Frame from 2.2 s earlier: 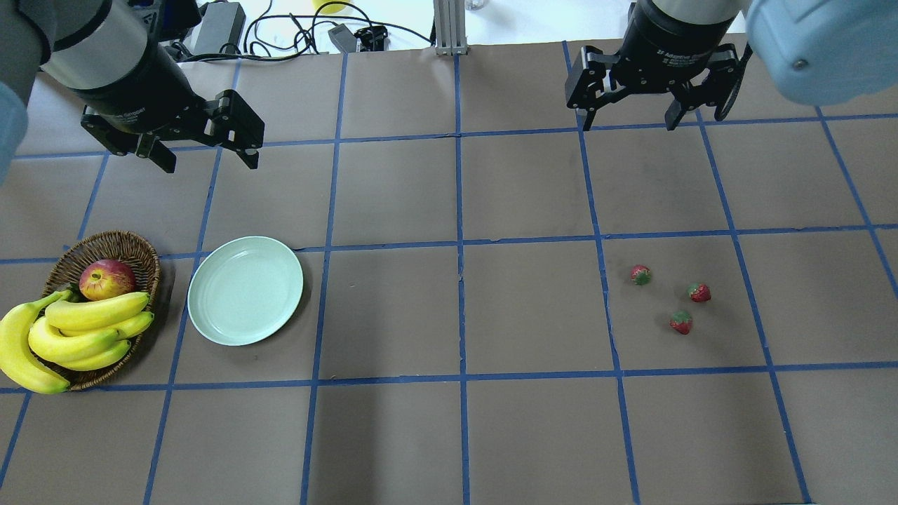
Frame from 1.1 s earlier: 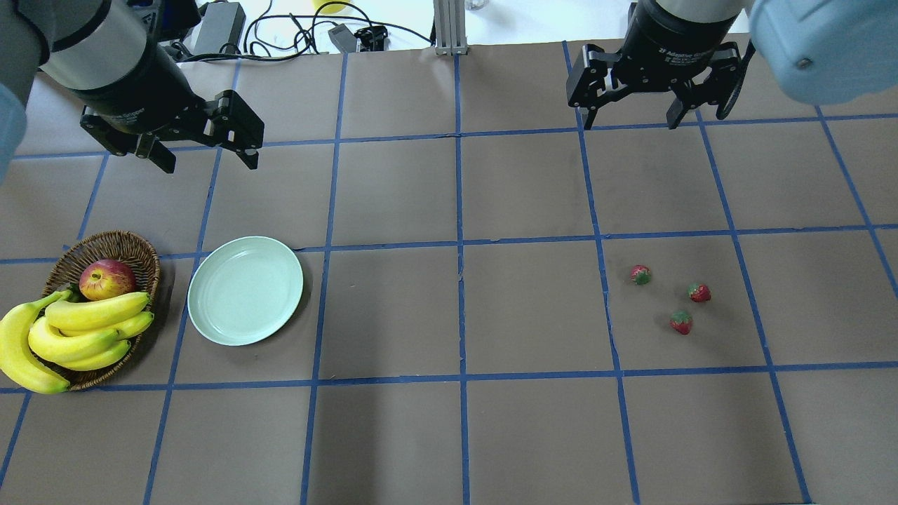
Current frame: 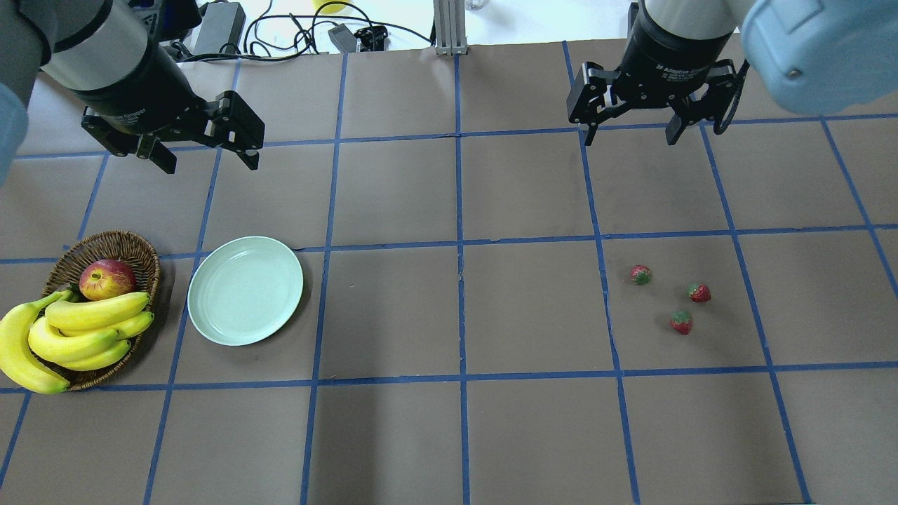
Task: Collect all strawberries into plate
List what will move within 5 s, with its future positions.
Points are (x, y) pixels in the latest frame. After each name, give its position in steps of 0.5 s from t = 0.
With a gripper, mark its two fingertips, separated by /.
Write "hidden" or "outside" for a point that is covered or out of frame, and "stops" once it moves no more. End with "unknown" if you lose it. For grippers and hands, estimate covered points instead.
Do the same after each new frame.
strawberry with green top: (640, 275) (640, 275) (640, 275) (640, 275) (640, 275) hidden hidden hidden hidden (439, 283) (442, 282)
robot's right gripper: (589, 141)/(665, 141) (616, 196)/(683, 197) (619, 232)/(676, 232) (610, 264)/(661, 263) (619, 281)/(667, 282) (629, 281)/(654, 282) (626, 265)/(643, 267) (519, 274)/(536, 277) (434, 282)/(450, 285) (424, 290)/(443, 293) (453, 270)/(505, 274)

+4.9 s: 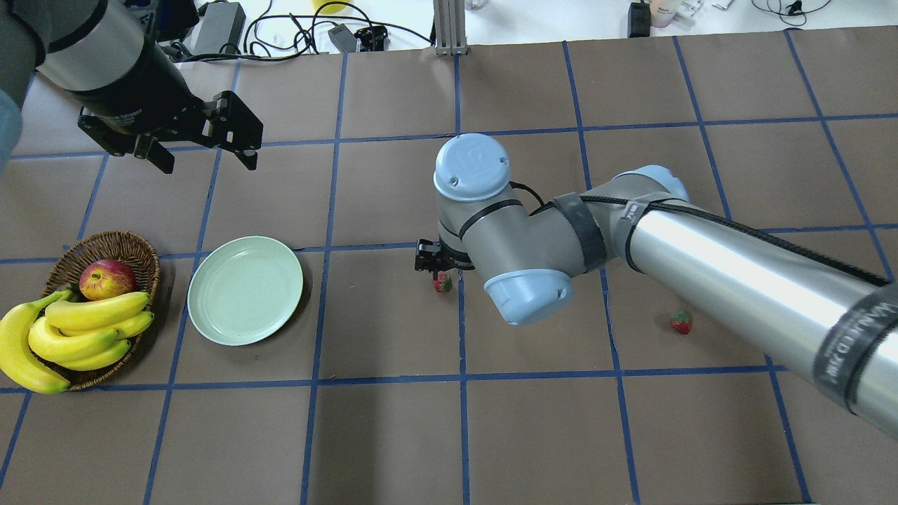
strawberry with green top: (442, 282) (442, 282) (442, 282) (442, 282) (441, 280) (437, 271) (434, 262) (354, 262) (273, 262) (236, 269) (240, 275)
red strawberry: (681, 323) (681, 323) (681, 323) (681, 323) (681, 323) (681, 323) (681, 323) (597, 301) (513, 280) (431, 277) (413, 287)
robot's left gripper: (175, 167)/(252, 163) (204, 171)/(278, 165) (321, 201)/(385, 193) (404, 246)/(455, 238) (416, 280)/(462, 273) (429, 284)/(453, 281) (427, 268)/(445, 266) (336, 233)/(355, 234) (249, 252)/(266, 253) (231, 270)/(248, 272) (209, 258)/(253, 262)
robot's right gripper: (442, 275)/(489, 279) (533, 267)/(588, 270) (609, 281)/(665, 282) (655, 308)/(707, 308) (666, 323)/(709, 324) (661, 323)/(691, 325) (665, 323)/(684, 324) (630, 295)/(649, 296) (519, 272)/(537, 276) (423, 274)/(441, 280) (398, 291)/(425, 299)

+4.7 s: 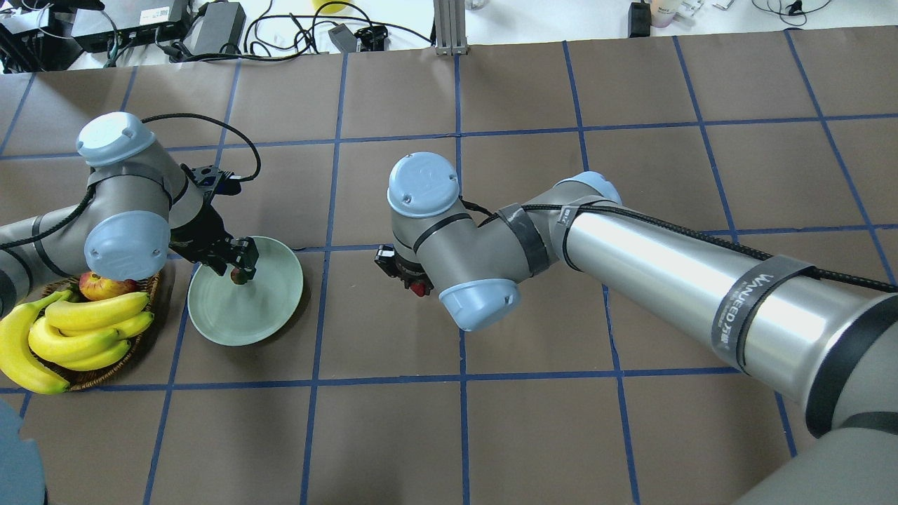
red strawberry: (420, 285) (411, 289) (413, 295) (414, 296) (414, 296) (414, 296) (390, 273) (349, 251) (257, 261) (250, 283) (276, 292)
red strawberry: hidden hidden (699, 292) (699, 292) (699, 292) (699, 292) (699, 292) (699, 292) (695, 291) (621, 286) (501, 284)
robot's left gripper: (229, 272)/(249, 273) (206, 248)/(253, 253) (253, 237)/(304, 239) (351, 265)/(404, 265) (386, 284)/(435, 284) (399, 289)/(435, 288) (407, 288)/(423, 287) (343, 242)/(362, 242) (252, 259)/(269, 259) (240, 280)/(258, 280) (229, 271)/(265, 272)
robot's right gripper: (411, 282)/(428, 287) (396, 282)/(435, 293) (473, 229)/(526, 241) (563, 217)/(618, 221) (638, 241)/(693, 235) (678, 276)/(727, 269) (673, 290)/(719, 283) (683, 293)/(706, 289) (682, 292)/(700, 289) (607, 284)/(627, 284) (487, 278)/(506, 282)

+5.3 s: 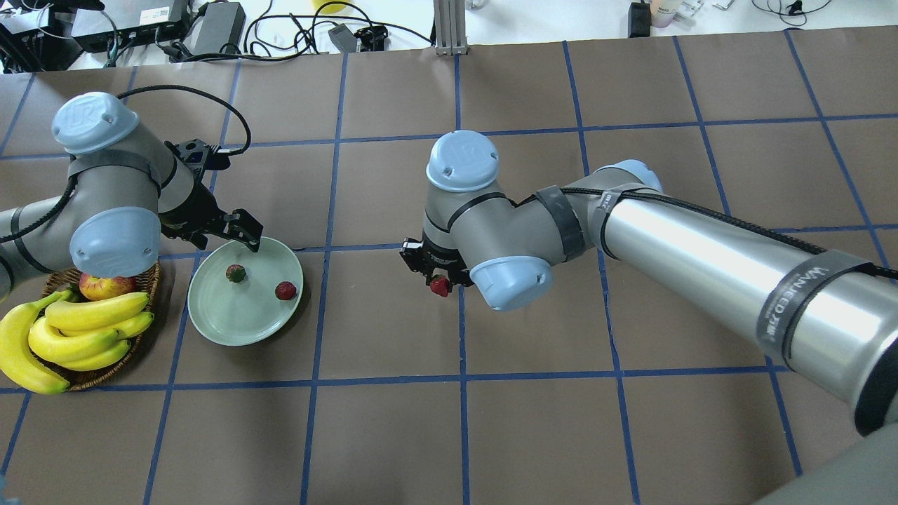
red strawberry: (441, 285) (412, 295) (410, 299) (410, 299) (410, 299) (410, 299) (410, 299) (416, 296) (414, 289) (345, 259) (287, 249)
robot's left gripper: (208, 246)/(256, 247) (200, 236)/(249, 237) (205, 237)/(255, 238) (251, 239)/(303, 237) (355, 271)/(407, 262) (393, 294)/(438, 284) (397, 299)/(438, 291) (404, 300)/(431, 295) (408, 294)/(428, 290) (362, 261)/(383, 259) (256, 242)/(277, 242)
robot's right gripper: (432, 280)/(450, 285) (401, 290)/(418, 296) (395, 278)/(434, 290) (479, 226)/(533, 236) (574, 183)/(637, 188) (599, 115)/(674, 119) (611, 106)/(692, 108) (603, 112)/(681, 114) (604, 135)/(683, 137) (607, 145)/(687, 147) (607, 147)/(686, 145)

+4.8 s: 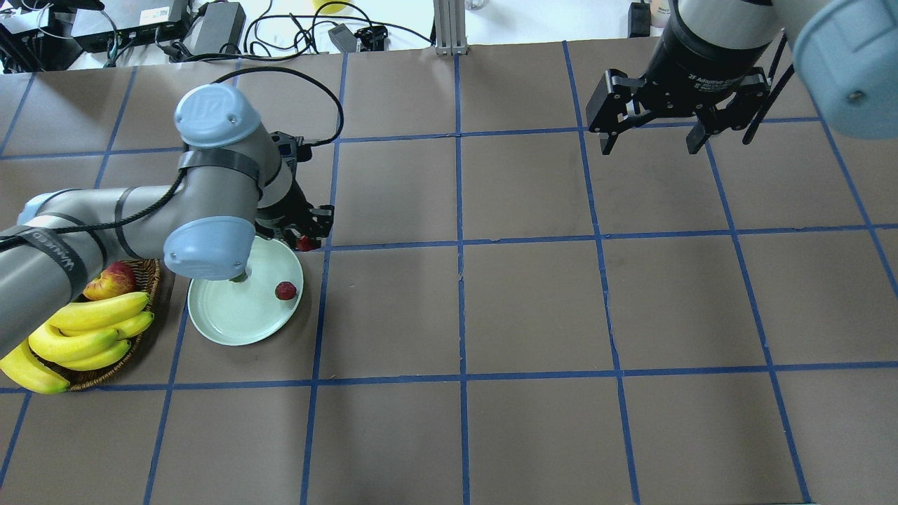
red strawberry: (305, 241) (263, 260) (243, 297) (253, 326) stops
robot's left gripper: (299, 244)/(320, 243) (230, 256)/(250, 257) (225, 273)/(256, 272) (204, 240)/(258, 236) (208, 153)/(279, 151) (215, 135)/(294, 130) (199, 150)/(279, 143) stops

